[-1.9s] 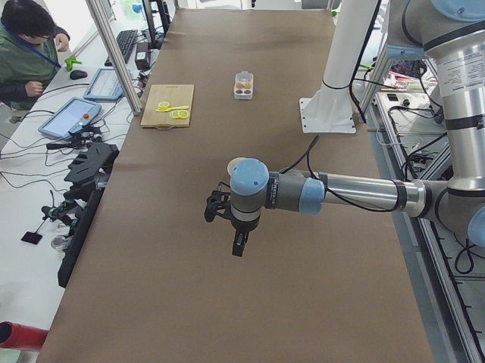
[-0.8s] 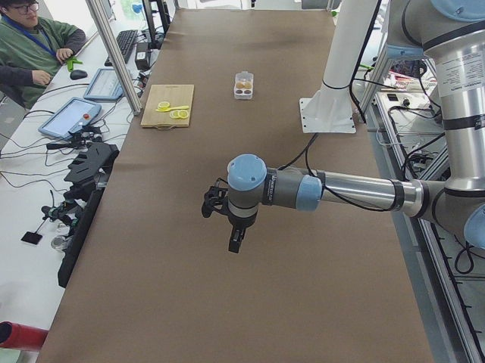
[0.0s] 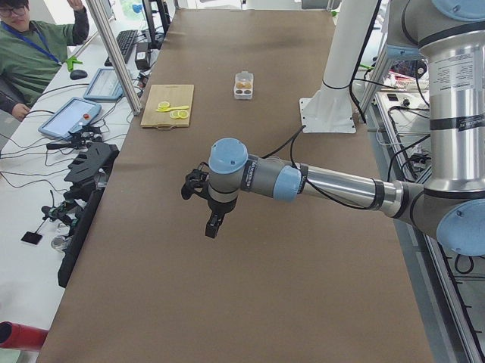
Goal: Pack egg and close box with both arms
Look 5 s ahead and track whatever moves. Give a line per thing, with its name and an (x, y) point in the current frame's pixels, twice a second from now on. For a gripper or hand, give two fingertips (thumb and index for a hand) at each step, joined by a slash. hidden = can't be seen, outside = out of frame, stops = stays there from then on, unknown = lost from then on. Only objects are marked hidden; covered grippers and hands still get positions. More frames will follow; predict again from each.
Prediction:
hand on the left: (29, 110)/(26, 117) (26, 113)/(23, 120) (23, 116)/(20, 123) (21, 117)/(19, 124) (25, 116)/(22, 122) stops
hand on the right: (69, 2)/(73, 0) (62, 6)/(63, 3) (55, 9)/(54, 7) (50, 12)/(47, 9) outside outside outside (56, 5)/(52, 1) outside outside (45, 5)/(40, 2)
robot's left gripper: (215, 235)/(226, 211) (196, 229)/(210, 207) (192, 210)/(207, 189) (194, 185)/(206, 163) (212, 178)/(216, 156) (232, 171)/(230, 152) (241, 171)/(238, 153) (240, 170)/(237, 152) (237, 168)/(234, 151) (237, 170)/(234, 153) (240, 172)/(237, 157)
robot's right gripper: (246, 7)/outside (246, 10)/(243, 4) (245, 10)/(241, 5) (242, 13)/(240, 8) (239, 23)/(239, 17) (239, 27)/(239, 21) stops

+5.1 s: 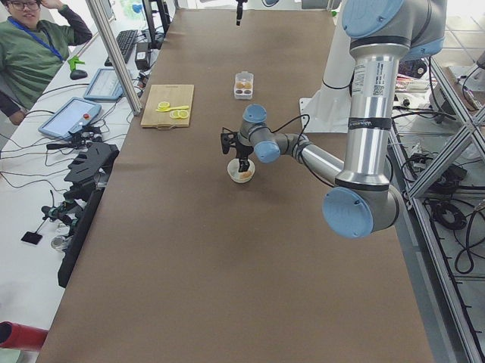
hand on the right: (45, 5)/(40, 2) (53, 5)/(49, 1) (60, 6)/(57, 1) (54, 8)/(51, 3) (48, 10)/(45, 4) (48, 8)/(45, 3) outside outside outside outside (48, 4)/(44, 0)
robot's left gripper: (240, 172)/(238, 158) (242, 173)/(240, 161) (244, 174)/(241, 162) (244, 177)/(242, 164) (244, 176)/(242, 164) (245, 177)/(242, 165) stops

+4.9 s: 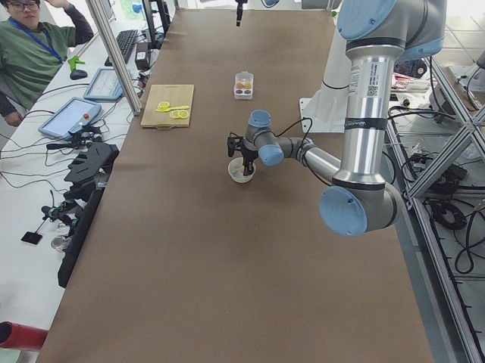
brown egg: (245, 171) (245, 170) (243, 163) (240, 147) (237, 125) (234, 102) (234, 91) (237, 89) (239, 88) stops
robot's left gripper: (245, 175)/(245, 167) (245, 174)/(244, 166) (244, 170)/(244, 162) (237, 156)/(238, 147) (228, 120)/(231, 112) (230, 97)/(234, 89) (233, 87)/(239, 81) (238, 82)/(245, 77) (241, 83)/(249, 79) stops
robot's right gripper: (239, 28)/(240, 23) (239, 29)/(240, 23) (239, 29)/(240, 23) (239, 29)/(239, 23) (239, 29)/(239, 24) (239, 30)/(239, 24) (240, 31)/(240, 25) (242, 34)/(245, 30) (242, 43)/(245, 37) (237, 50)/(241, 43) (237, 52)/(241, 45)

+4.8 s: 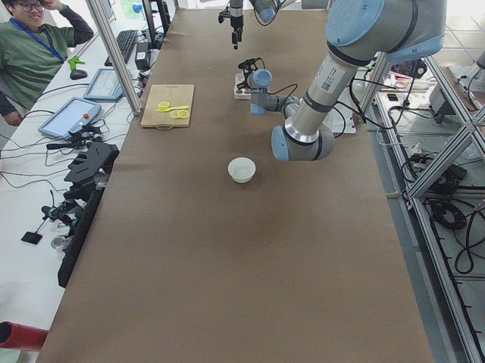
hand on the right: (45, 8)/(39, 2) (45, 7)/(40, 2) (46, 7)/(41, 2) (46, 7)/(42, 2) (45, 10)/(40, 5) (45, 9)/(40, 4) (45, 9)/(40, 3) (45, 8)/(40, 3) (46, 7)/(41, 2) (57, 4)/(54, 0) (55, 4)/(52, 0)
robot's left gripper: (242, 85)/(249, 82) (240, 83)/(247, 80) (240, 86)/(247, 83) (243, 87)/(250, 84) (244, 87)/(251, 84) (244, 85)/(252, 82) (239, 84)/(252, 78) (232, 86)/(245, 77) (238, 91)/(241, 85) (242, 93)/(242, 93) (246, 98)/(246, 98)
robot's right gripper: (237, 51)/(241, 44) (237, 53)/(241, 46) (238, 54)/(241, 47) (238, 54)/(241, 47) (238, 54)/(241, 47) (238, 54)/(241, 48) (237, 55)/(241, 48) (237, 55)/(240, 48) (236, 54)/(239, 48) (233, 56)/(237, 50) (233, 59)/(237, 56)

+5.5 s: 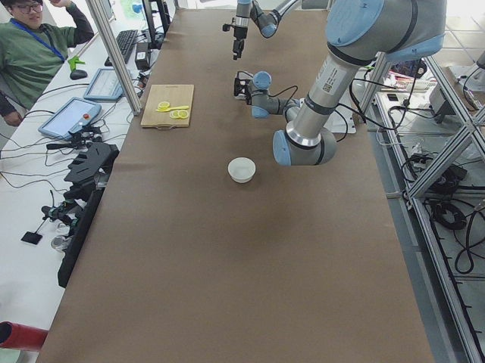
hand on the right: (54, 5)/(50, 1) (50, 6)/(46, 1) (47, 7)/(42, 2) stops
robot's right gripper: (236, 62)/(240, 60) (238, 65)/(242, 64) (240, 67)/(244, 66) (242, 69)/(244, 69) (243, 72)/(245, 71) stops

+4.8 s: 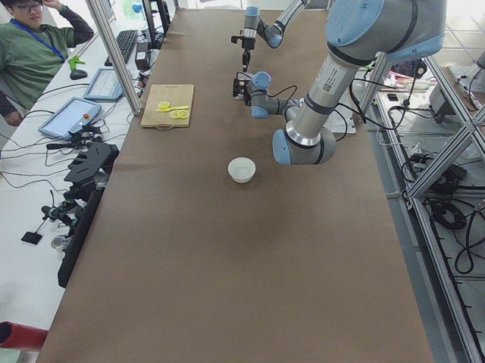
robot's right gripper: (245, 74)/(245, 74) (245, 75)/(245, 75) (245, 74)/(245, 74) (246, 73)/(246, 73) (246, 71)/(246, 71) (246, 68)/(246, 68) (245, 66)/(245, 66) (246, 64)/(246, 64) (244, 67)/(244, 67) (242, 71)/(242, 71) (243, 78)/(243, 78)

